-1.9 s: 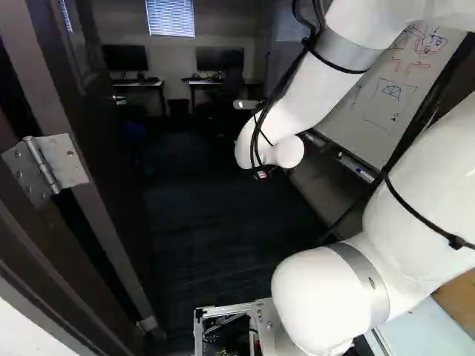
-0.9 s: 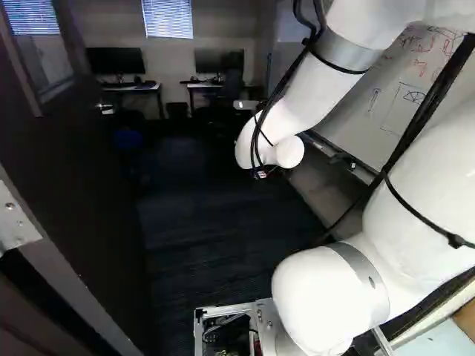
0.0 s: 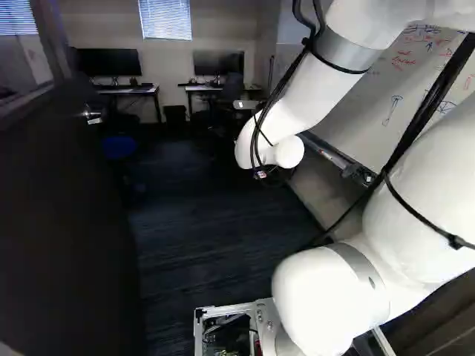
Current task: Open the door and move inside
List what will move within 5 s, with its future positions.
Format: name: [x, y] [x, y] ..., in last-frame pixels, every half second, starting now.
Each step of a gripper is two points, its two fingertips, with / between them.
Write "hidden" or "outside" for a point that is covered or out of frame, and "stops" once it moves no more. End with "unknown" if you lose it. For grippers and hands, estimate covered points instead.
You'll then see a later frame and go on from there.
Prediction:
robot's right gripper: [220, 135]/[250, 134] [220, 135]/[250, 134] [220, 135]/[250, 134] [220, 135]/[250, 134] [220, 135]/[250, 134] [220, 135]/[250, 134] [220, 135]/[250, 134] [220, 135]/[250, 134] [220, 135]/[250, 134] [223, 137]/[252, 136] [231, 145]/[261, 144]

